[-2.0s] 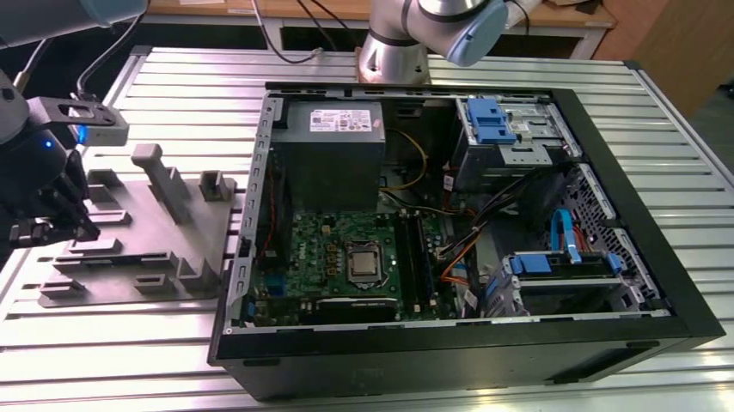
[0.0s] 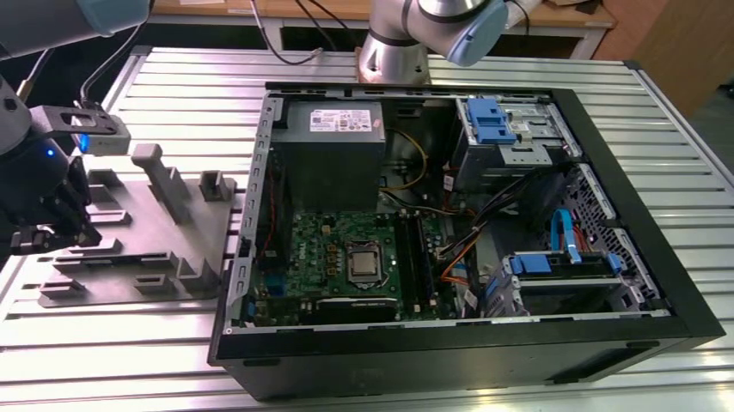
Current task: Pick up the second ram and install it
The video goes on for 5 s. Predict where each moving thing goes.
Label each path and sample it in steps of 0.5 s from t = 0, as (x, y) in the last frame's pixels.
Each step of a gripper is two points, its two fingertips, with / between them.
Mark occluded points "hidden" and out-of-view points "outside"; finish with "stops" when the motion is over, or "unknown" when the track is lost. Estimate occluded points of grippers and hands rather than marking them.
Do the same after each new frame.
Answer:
gripper: (99, 251)/(99, 251) (99, 251)/(99, 252) (100, 253)/(100, 253) (103, 255)/(103, 255) (104, 257)/(104, 257) (107, 259)/(107, 259) (108, 260)/(107, 260) (108, 260)/(108, 261) (110, 254)/(106, 268) (113, 255)/(109, 273) (114, 256)/(110, 274)

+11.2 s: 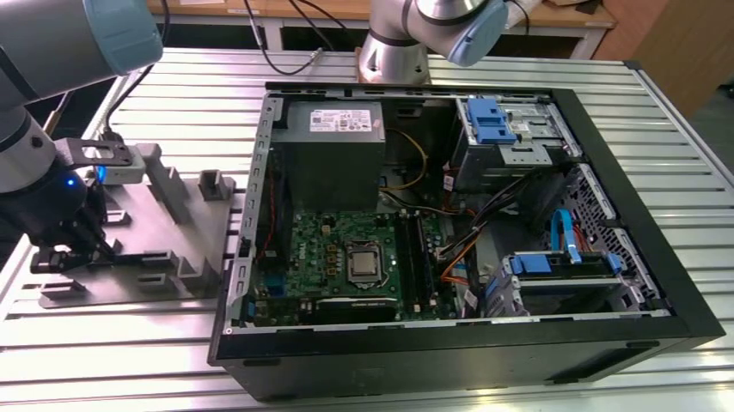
RAM stick: (114, 261) (114, 261) (113, 260) (112, 260) (112, 260) (111, 257) (107, 254) (104, 249) (100, 244) (97, 239) (93, 235)
gripper: (113, 265)/(112, 266) (113, 265)/(112, 266) (112, 264)/(111, 265) (112, 264)/(111, 265) (112, 264)/(111, 265) (110, 262)/(109, 263) (105, 258)/(105, 259) (100, 253)/(100, 255) (96, 249)/(95, 250) (90, 244)/(90, 245) (85, 239)/(85, 241)

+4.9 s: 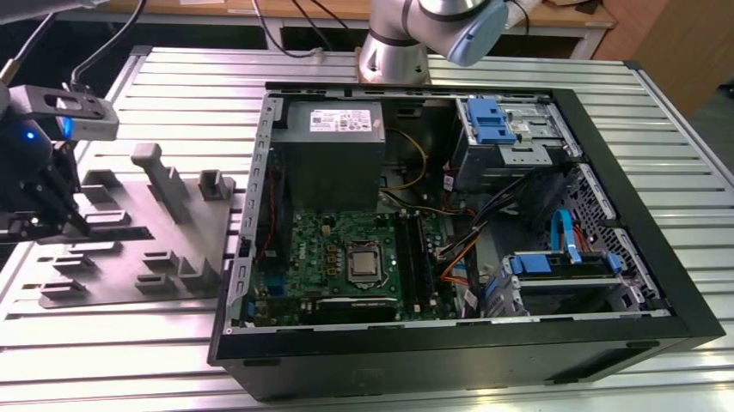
RAM stick: (94, 236) (90, 231) (86, 226) (82, 222) (77, 217) (72, 212) (68, 209) (65, 205) (62, 201) (59, 197) (57, 195)
gripper: (86, 240)/(86, 242) (80, 235)/(80, 236) (76, 231)/(75, 232) (73, 228)/(72, 229) (67, 222)/(67, 224) (62, 217)/(62, 219) (59, 214)/(58, 216) (57, 212)/(57, 214) (54, 210)/(54, 211) (49, 204)/(48, 206) (42, 198)/(42, 200)

